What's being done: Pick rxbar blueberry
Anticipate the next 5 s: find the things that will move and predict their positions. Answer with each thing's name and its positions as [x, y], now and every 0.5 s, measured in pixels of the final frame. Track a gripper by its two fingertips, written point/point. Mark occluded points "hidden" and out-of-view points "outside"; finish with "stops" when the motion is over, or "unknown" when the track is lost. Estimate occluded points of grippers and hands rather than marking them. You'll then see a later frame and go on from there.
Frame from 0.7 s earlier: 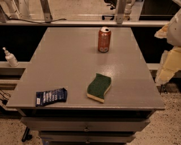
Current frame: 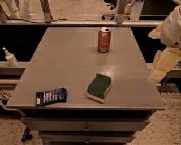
robot gripper: [150, 82]/[149, 36] [129, 82]/[128, 36] [112, 89]/[112, 41] [96, 100]/[97, 49] [86, 106]/[87, 53] [74, 109]/[76, 55] [57, 114]/[62, 63] [47, 119]/[55, 69] [47, 119]/[54, 72] [46, 119]/[54, 75] [46, 114]/[53, 78]

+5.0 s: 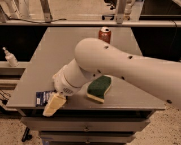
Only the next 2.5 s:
dark blue rxbar blueberry: [51, 97] [51, 97] [52, 96] [52, 94] [47, 88] [43, 83]
robot gripper: [46, 114]/[53, 78] [47, 108]/[50, 86] [49, 102]/[50, 89] [49, 98]/[50, 88] [44, 93]/[45, 82] [39, 88]/[40, 77]

